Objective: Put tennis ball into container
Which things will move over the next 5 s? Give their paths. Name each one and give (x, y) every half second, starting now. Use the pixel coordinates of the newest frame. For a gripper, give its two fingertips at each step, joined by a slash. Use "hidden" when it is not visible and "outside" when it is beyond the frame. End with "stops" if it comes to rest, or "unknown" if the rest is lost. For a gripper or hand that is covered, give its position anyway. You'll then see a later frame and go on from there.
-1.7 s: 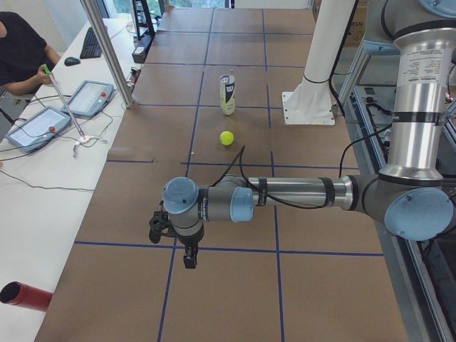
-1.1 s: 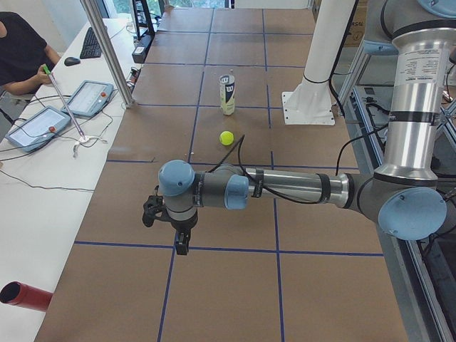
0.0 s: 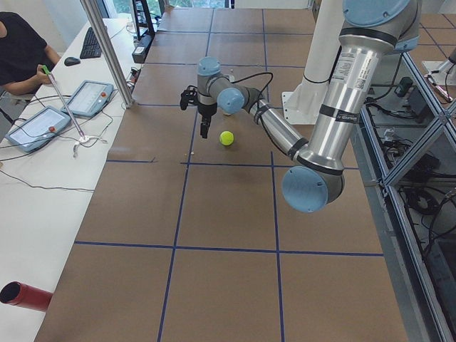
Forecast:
yellow tennis ball: (227, 138) (227, 138) (227, 138) (227, 138) (227, 138) (227, 138) (227, 138) (227, 127) (228, 105) (228, 82) (228, 68)
black robot gripper: (204, 138)/(205, 132) (211, 139)/(212, 133) (219, 140)/(220, 134) (222, 143)/(223, 137) (223, 144)/(224, 138) (224, 144)/(225, 138) (225, 143)/(226, 138) (226, 132)/(226, 126) (227, 110)/(227, 104) (228, 87)/(228, 81) (228, 73)/(228, 68)

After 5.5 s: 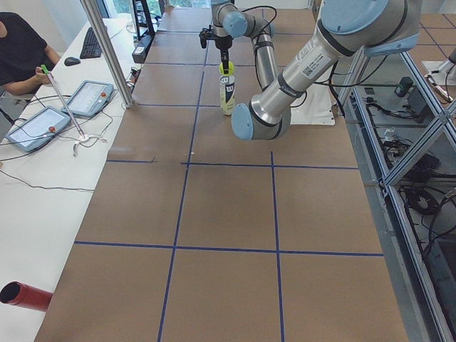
yellow tennis ball: (226, 68) (225, 72) (226, 77) (227, 82) hidden hidden (227, 82) stops
black robot gripper: (226, 73)/(226, 68) (224, 76)/(225, 70) (225, 76)/(226, 70) (223, 80)/(223, 75) (200, 104)/(202, 104) (177, 128)/(181, 132) (171, 211)/(176, 211) (177, 242)/(183, 240) (187, 256)/(192, 253) (189, 260)/(194, 256) (190, 260)/(194, 256)

